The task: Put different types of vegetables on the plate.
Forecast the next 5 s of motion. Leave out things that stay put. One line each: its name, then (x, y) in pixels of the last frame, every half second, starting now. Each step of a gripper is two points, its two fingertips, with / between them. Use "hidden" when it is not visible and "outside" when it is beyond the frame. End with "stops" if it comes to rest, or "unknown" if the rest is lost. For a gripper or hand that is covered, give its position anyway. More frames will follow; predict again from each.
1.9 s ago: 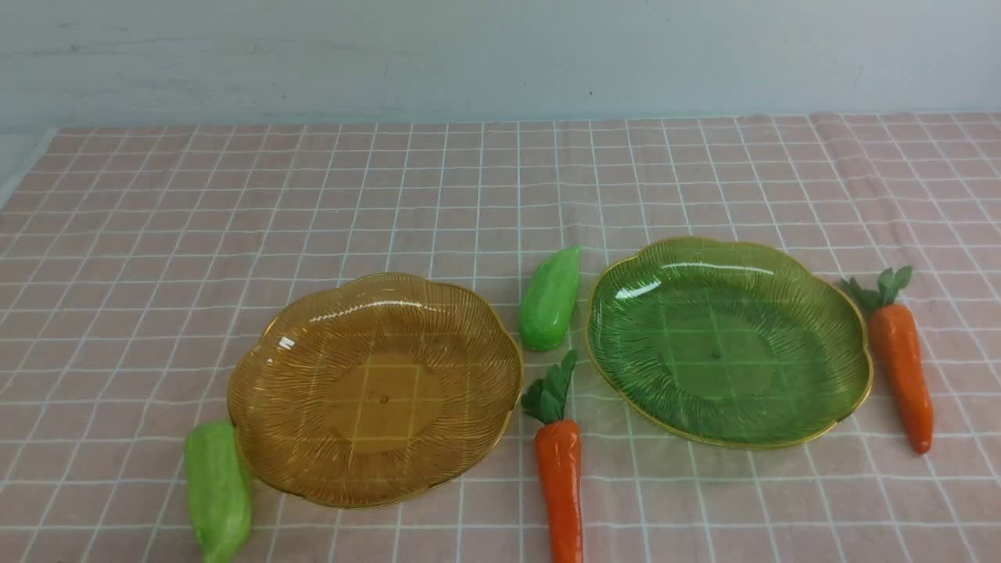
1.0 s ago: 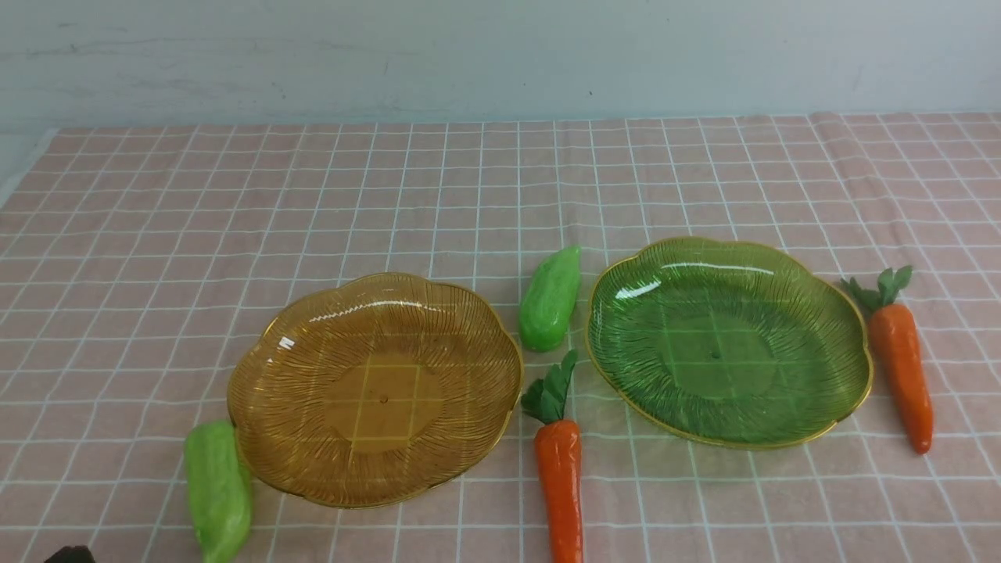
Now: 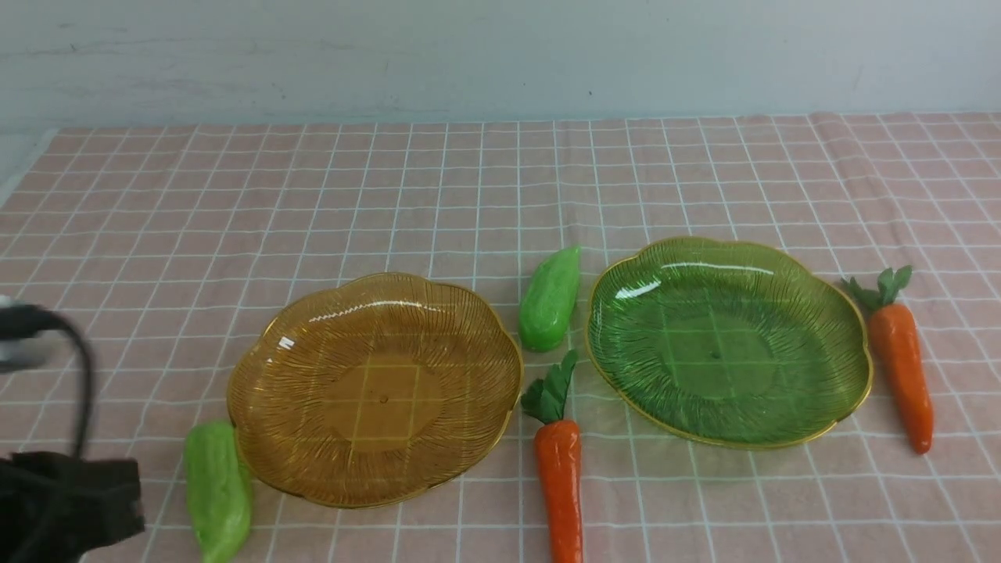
green gourd: (217, 489) (217, 489) (217, 489) (230, 471) (263, 423) (295, 376) (329, 377) (373, 398) (387, 402) (396, 405) (396, 405)
orange carrot: (898, 357) (898, 357) (898, 357) (898, 357) (898, 357) (898, 357) (900, 357) (901, 346) (796, 333) (732, 330) (727, 342)
robot's left gripper: (133, 470)/(133, 470) (192, 517)/(200, 517) (188, 529)/(262, 527) (190, 522)/(230, 520) (166, 367)/(208, 372) (309, 400)/(351, 412) (327, 326)/(379, 335) (519, 229)/(529, 231) (538, 266)/(596, 284) (549, 302)/(590, 315) (544, 177)/(572, 186)
robot's right gripper: outside outside outside outside outside (908, 379)/(962, 388) (909, 389)/(938, 393) (791, 303)/(817, 308) (732, 340)/(782, 347) (733, 314)/(794, 320) (715, 251)/(782, 251)

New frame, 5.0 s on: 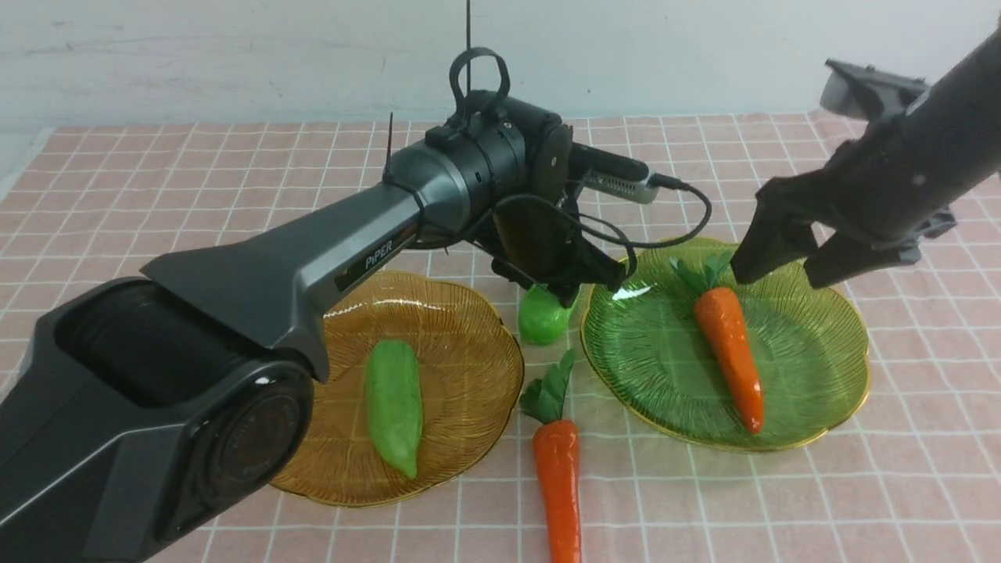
green gourd: (549, 299) (432, 194) (271, 272) (288, 377) (308, 410) (318, 407) stops
orange carrot: (558, 461) (558, 461) (558, 461) (566, 466) (654, 317) (668, 337) (674, 346) stops
robot's left gripper: (544, 177)/(572, 186) (312, 185)/(346, 192) (282, 363)/(314, 368) (273, 366)/(337, 375) (210, 343)/(212, 343) (67, 418)/(67, 418) (116, 425)/(116, 425) (69, 446)/(69, 446) (29, 470)/(29, 470) (33, 488)/(33, 488) outside
robot's right gripper: (715, 251)/(782, 251) (570, 450)/(640, 427) (547, 498)/(582, 483) (610, 379)/(643, 369) (662, 293)/(718, 287) outside outside outside stops

